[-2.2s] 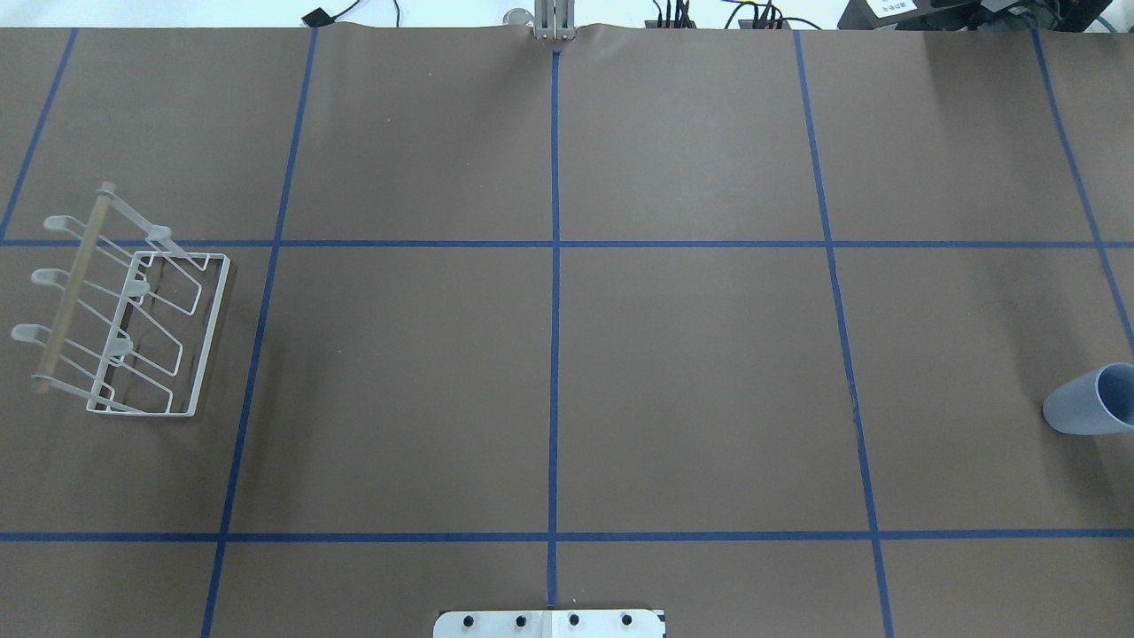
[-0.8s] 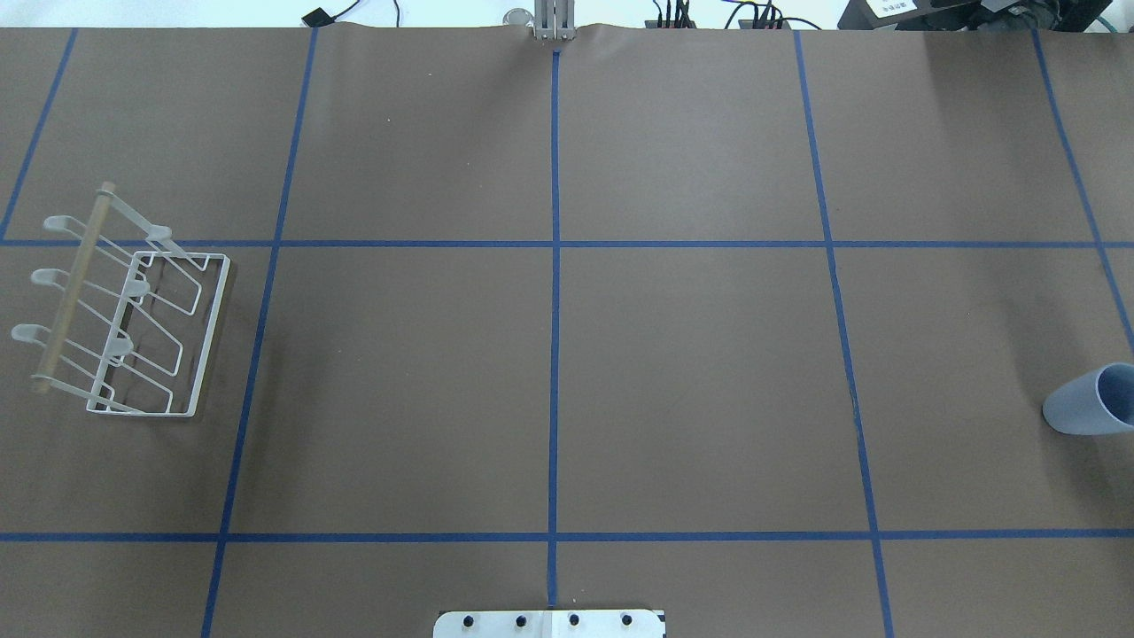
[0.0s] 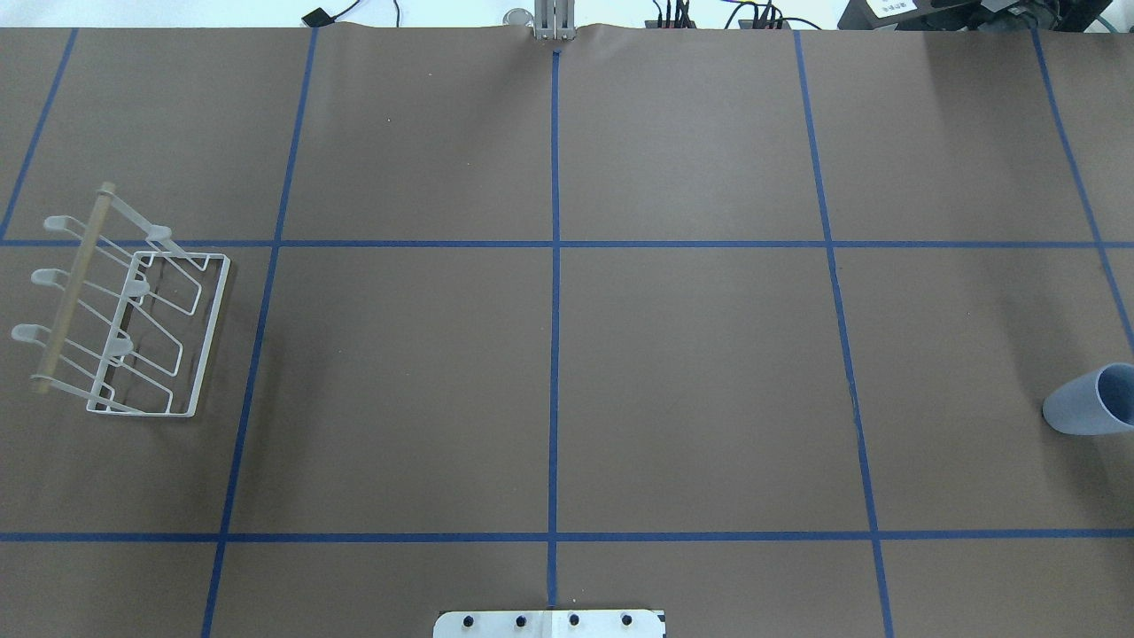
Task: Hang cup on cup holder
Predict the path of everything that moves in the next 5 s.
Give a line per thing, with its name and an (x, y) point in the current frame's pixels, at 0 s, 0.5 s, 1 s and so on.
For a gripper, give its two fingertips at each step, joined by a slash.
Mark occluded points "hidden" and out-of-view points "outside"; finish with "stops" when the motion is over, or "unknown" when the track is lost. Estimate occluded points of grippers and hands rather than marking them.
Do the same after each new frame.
light blue cup: (1091, 401) (1091, 401) (1091, 401) (1091, 401) (1091, 401) (1091, 401) (1091, 401) (1091, 401) (1094, 394) (1098, 370) (1064, 299)
robot's right gripper: outside outside outside outside (1129, 375)/outside (1117, 390)/outside (1109, 397)/outside (1106, 403)/outside (1116, 400)/(1132, 395) outside (1104, 322)/(1107, 322)

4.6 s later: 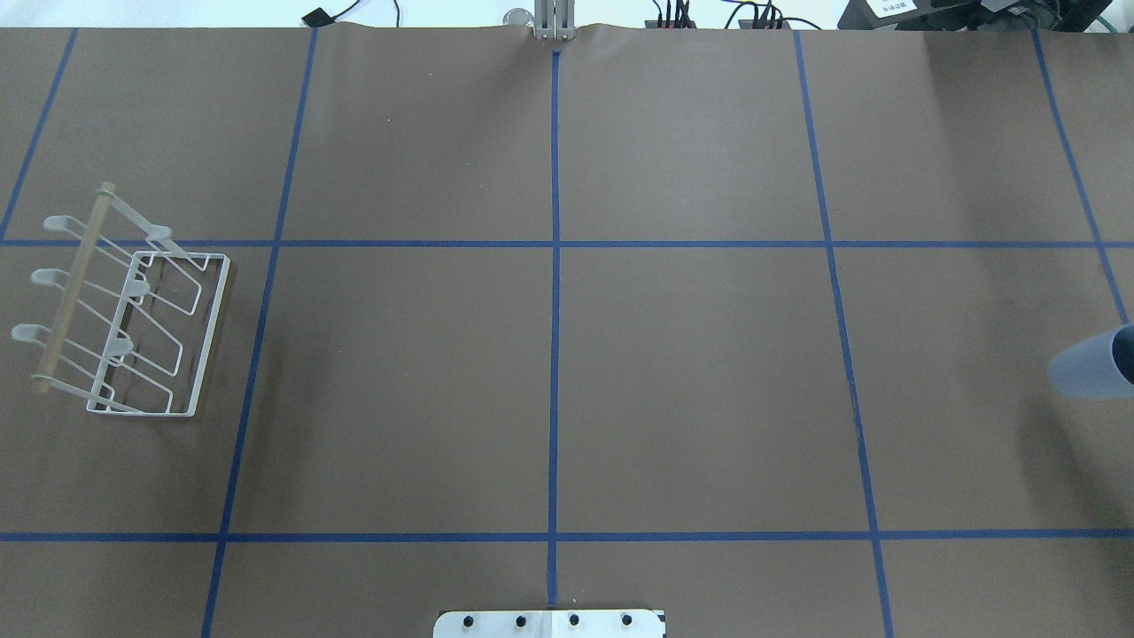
light blue cup: (1099, 363) (1056, 285) (1011, 207) (936, 137) (860, 106) (769, 108) (708, 136) (660, 172) (617, 201) (595, 203) (579, 204)
robot's left gripper: outside outside outside outside/(66, 128) (114, 114)/(176, 93) (226, 156)/(275, 109) (318, 168)/(363, 101) (381, 167)/(408, 82) (428, 169)/(422, 73) (461, 182)/(441, 71) (477, 218)/(451, 102)
robot's right gripper: outside (1093, 309)/(1096, 308) (1034, 219)/(1037, 220) (959, 152)/(961, 155) (843, 137)/(844, 141) (771, 143)/(772, 147) (712, 200)/(713, 204) (671, 246)/(672, 250) (647, 239)/(647, 243) (622, 247)/(623, 251) (612, 249)/(612, 253)

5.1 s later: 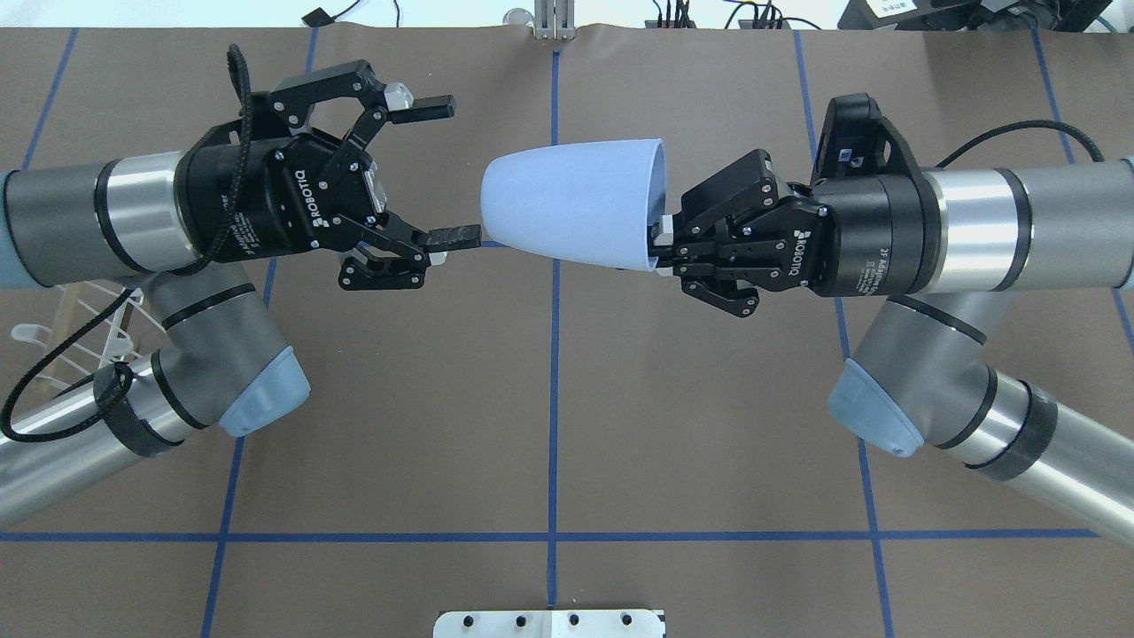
light blue cup: (576, 204) (563, 213) (556, 228) (550, 239) (546, 244) (544, 239) (542, 235) (538, 227) (485, 152) (422, 112) (343, 133)
robot's left gripper: (480, 227)/(454, 111) (491, 251)/(468, 134) (502, 270)/(479, 151) (513, 289)/(492, 171) (517, 296)/(495, 178) (522, 307)/(503, 192) (528, 299)/(513, 208) (518, 275)/(503, 182) (456, 168)/(438, 77) (396, 131)/(404, 61) (314, 117)/(348, 72)
robot's right gripper: (609, 249)/(610, 254) (598, 259)/(599, 263) (592, 273)/(592, 278) (586, 284)/(587, 288) (584, 289)/(584, 294) (581, 292)/(581, 297) (583, 273)/(586, 303) (621, 211)/(623, 293) (696, 160)/(699, 223) (786, 137)/(806, 175) (884, 131)/(922, 145)

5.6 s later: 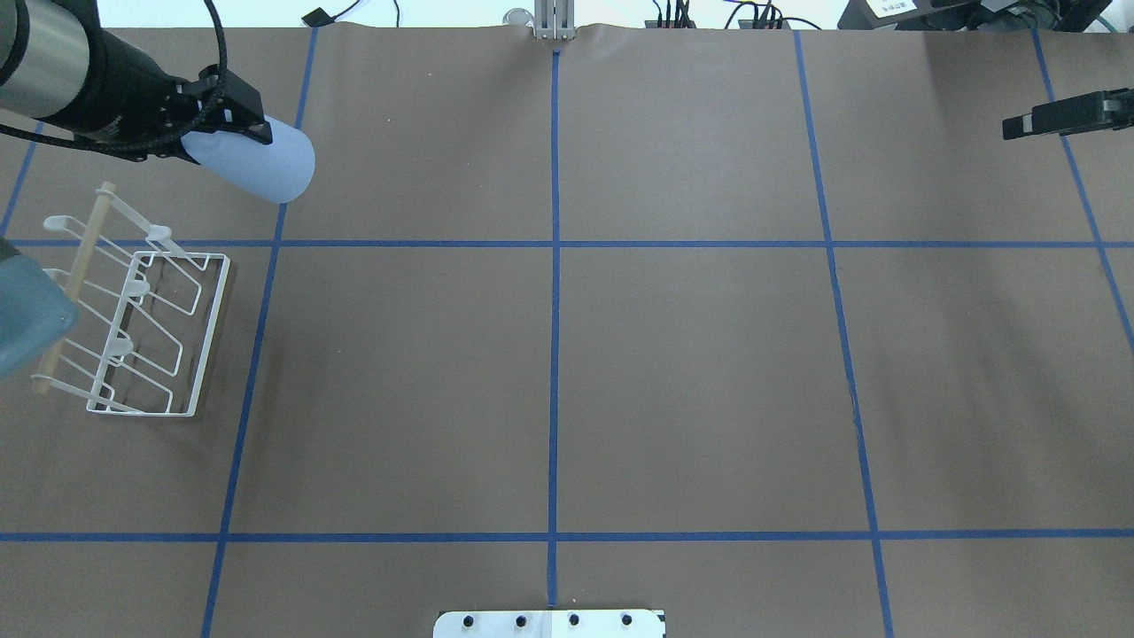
light blue cup: (253, 156) (191, 205) (141, 206) (135, 205) (149, 201) (140, 203) (138, 210) (141, 215) (154, 225) (164, 233) (180, 244)
robot's left gripper: (208, 152)/(266, 134) (143, 196)/(209, 187) (93, 193)/(163, 188) (95, 196)/(163, 189) (107, 193)/(170, 183) (96, 193)/(160, 182) (95, 202)/(158, 191) (98, 207)/(160, 196) (115, 218)/(175, 208) (123, 225)/(182, 215) (117, 227)/(189, 215)
robot's right gripper: (996, 135)/(1047, 131) (1048, 153)/(1103, 142) (1065, 159)/(1122, 146) (1077, 162)/outside (1082, 166)/outside (1083, 167)/outside (1077, 173)/outside (1079, 180)/outside stops

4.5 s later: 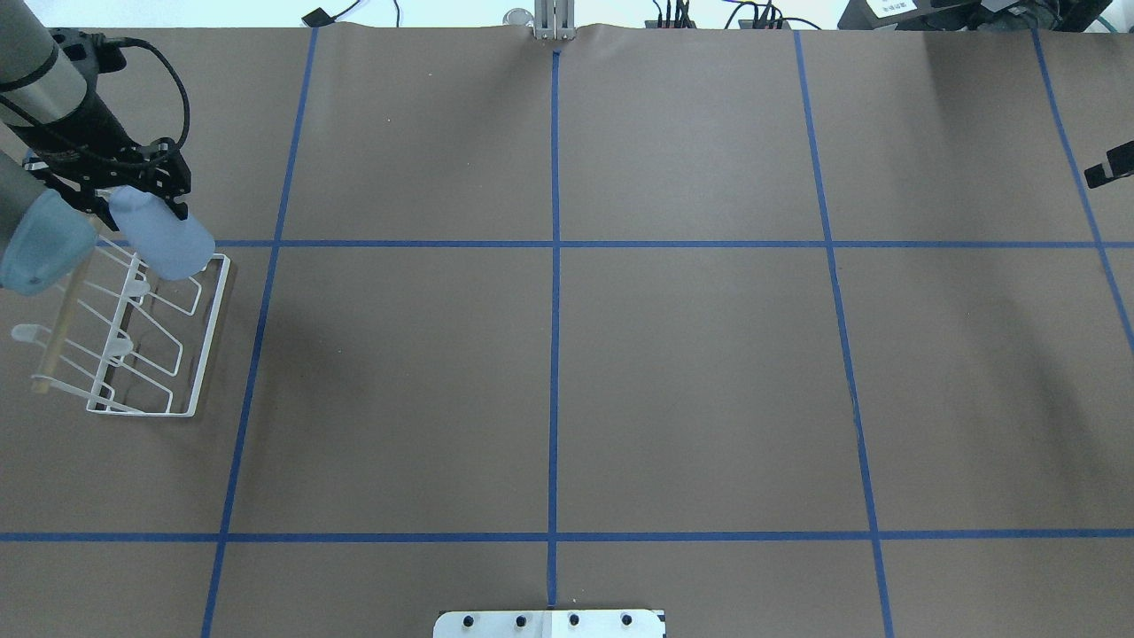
light blue cup: (163, 232) (179, 243) (190, 250) stops
robot's left gripper: (123, 224)/(182, 215) (119, 227)/(188, 216) (118, 228)/(196, 214) (38, 187)/(118, 182) outside outside outside outside stops
robot's right gripper: (1079, 184)/outside (1078, 184)/outside (1079, 182)/outside (1090, 182)/outside outside outside outside outside outside outside outside

